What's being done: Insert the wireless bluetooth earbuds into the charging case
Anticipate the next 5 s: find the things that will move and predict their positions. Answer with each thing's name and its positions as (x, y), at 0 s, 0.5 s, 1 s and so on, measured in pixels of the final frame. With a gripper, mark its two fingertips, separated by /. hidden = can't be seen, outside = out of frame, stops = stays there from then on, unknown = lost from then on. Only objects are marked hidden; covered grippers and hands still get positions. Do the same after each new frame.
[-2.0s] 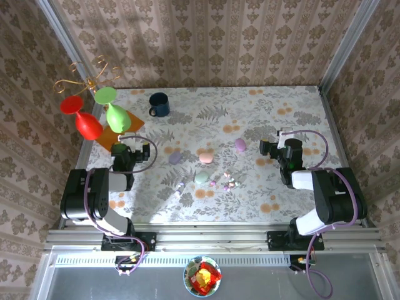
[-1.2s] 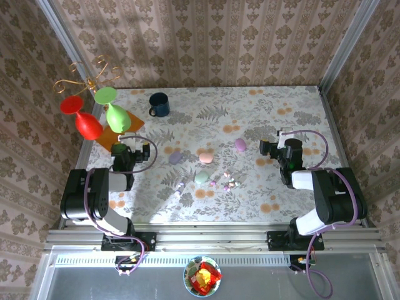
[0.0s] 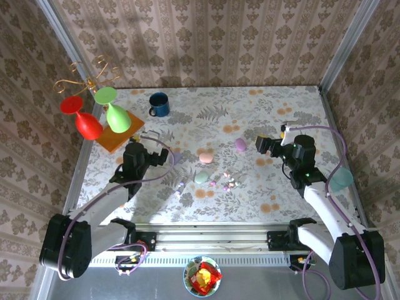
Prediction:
mint green charging case: (201, 178) (201, 178) hidden (201, 178) (202, 177) (203, 173) (211, 166) (214, 167) (215, 164) (220, 153) (223, 145)
robot's left gripper: (141, 138)/(163, 145) (156, 142)/(177, 150) (185, 159)/(201, 171) (194, 169)/(206, 181) (199, 172)/(204, 178) (202, 168)/(206, 175) (210, 163)/(214, 170) (216, 162)/(219, 170) (215, 160)/(220, 171) (211, 146)/(222, 165) (212, 138)/(222, 157)
robot's right gripper: (259, 135)/(280, 134) (231, 158)/(249, 153) (234, 155)/(253, 153) (237, 153)/(256, 152) (238, 152)/(256, 152) (240, 153)/(254, 157) (227, 162)/(235, 166) (217, 163)/(221, 166) (218, 163)/(220, 164) (226, 149)/(227, 151) (229, 143)/(229, 145)

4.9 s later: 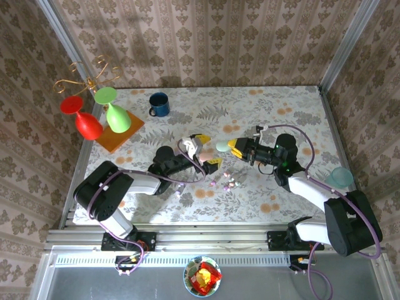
robot's left gripper: (211, 139)/(221, 158) (220, 136)/(226, 152) (223, 137)/(227, 150) (224, 138)/(228, 151) (225, 140)/(228, 148) (226, 140)/(229, 151) (227, 141)/(229, 151) (227, 142)/(229, 149) (222, 146)/(224, 153) (218, 149)/(220, 157) (218, 149)/(220, 157)
robot's right gripper: (229, 144)/(229, 146) (230, 139)/(230, 142) (230, 138)/(230, 140) (230, 139)/(229, 142) (230, 140)/(229, 142) (230, 141)/(229, 144) (230, 141)/(230, 143) (231, 140)/(230, 144) (236, 133)/(244, 138) (223, 158)/(237, 145) (218, 156)/(232, 139)

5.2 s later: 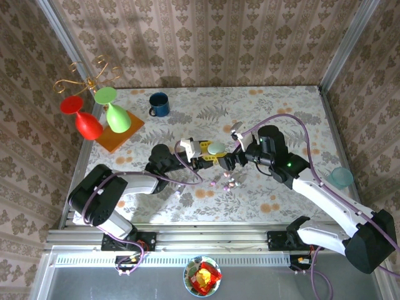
mint green charging case: (216, 148) (213, 148) (211, 146) (205, 144) (205, 146) stops
robot's left gripper: (217, 147)/(219, 155) (216, 149)/(218, 157) (211, 146)/(214, 154) (206, 145)/(208, 152) (205, 146)/(208, 154) stops
robot's right gripper: (218, 154)/(232, 137) (216, 144)/(233, 130) (226, 142)/(244, 130) (239, 164)/(254, 165) (235, 181)/(241, 184) (230, 179)/(235, 181) (228, 172)/(235, 174) (238, 184)/(246, 188) (235, 182)/(241, 185) (235, 175)/(241, 179) (239, 170)/(244, 173)

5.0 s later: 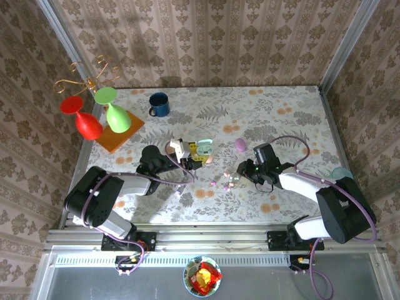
robot's right gripper: (239, 170)/(244, 173) (237, 173)/(241, 177) (236, 174)/(240, 177) (237, 174)/(240, 177) (240, 173)/(243, 174) (239, 157)/(243, 157) (245, 161)/(253, 161) (235, 178)/(243, 180) (236, 177)/(242, 179) (238, 171)/(244, 174) (239, 168)/(244, 170)

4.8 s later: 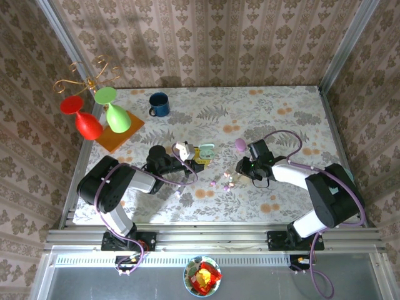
robot's right gripper: (239, 169)/(243, 171) (240, 168)/(244, 169) (240, 167)/(242, 168) (238, 153)/(241, 153) (223, 147)/(226, 146) (213, 150)/(216, 148) (212, 152)/(214, 150) (209, 154)/(212, 151) (209, 153)/(211, 151) (209, 154)/(212, 152) (206, 156)/(214, 150)

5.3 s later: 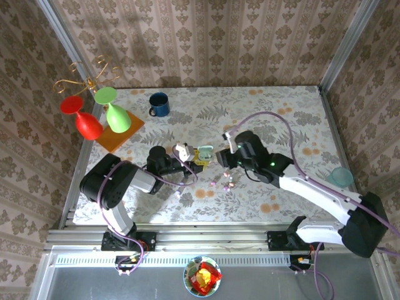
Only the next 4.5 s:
robot's right gripper: (218, 152)/(227, 148) (234, 166)/(242, 166) (229, 173)/(235, 173) (233, 177)/(237, 176) (233, 180)/(238, 180) (231, 178)/(237, 178) (230, 176)/(237, 176) (227, 176)/(234, 176) (226, 179)/(234, 179) (217, 182)/(226, 182)

